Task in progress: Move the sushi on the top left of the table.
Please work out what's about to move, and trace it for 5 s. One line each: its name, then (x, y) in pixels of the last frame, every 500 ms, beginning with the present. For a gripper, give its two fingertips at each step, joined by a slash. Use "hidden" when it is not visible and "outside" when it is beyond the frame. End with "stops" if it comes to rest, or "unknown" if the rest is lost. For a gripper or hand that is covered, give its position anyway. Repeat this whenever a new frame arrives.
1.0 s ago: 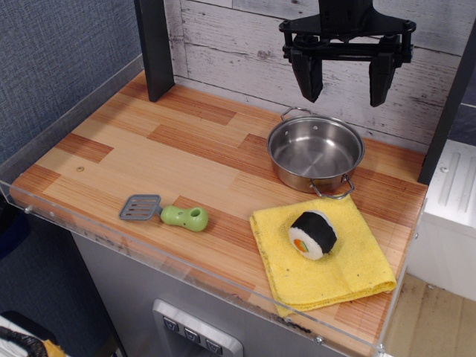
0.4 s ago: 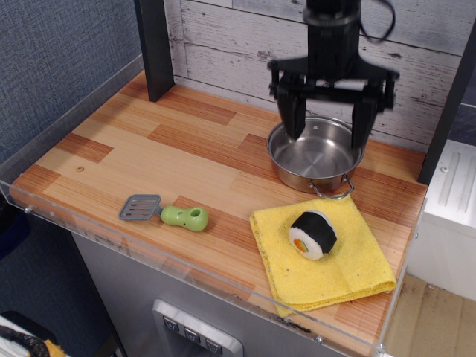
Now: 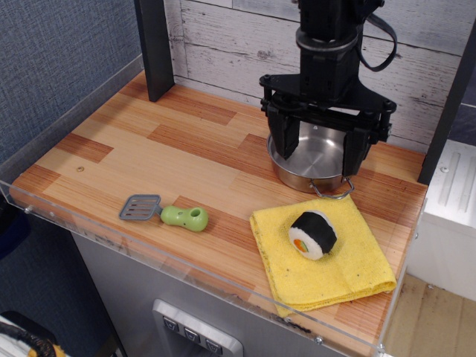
plush sushi roll: (313, 235) (313, 235) (313, 235) (312, 233) (306, 225) (300, 195) (261, 131) (226, 105) (191, 80) (188, 91) (184, 103)
black robot gripper: (286, 158)/(349, 177) (278, 191)/(339, 213) (268, 225)/(326, 253) (273, 242)/(324, 267) (283, 237)/(316, 255) (278, 209)/(313, 223) (239, 147)/(277, 155) (209, 121)/(242, 127) (178, 96)/(207, 100) (174, 106)/(202, 110) (171, 117)/(198, 121)

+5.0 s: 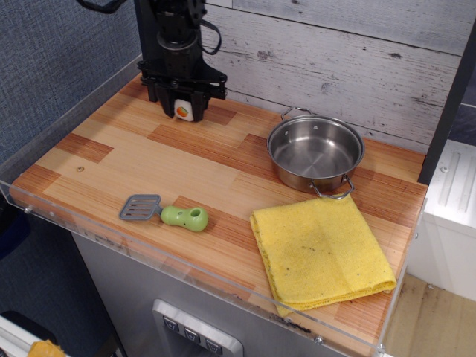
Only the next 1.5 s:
black robot gripper: (171, 117)/(198, 121) (160, 120)/(200, 127) (153, 110)/(199, 115) (151, 77)/(202, 82)

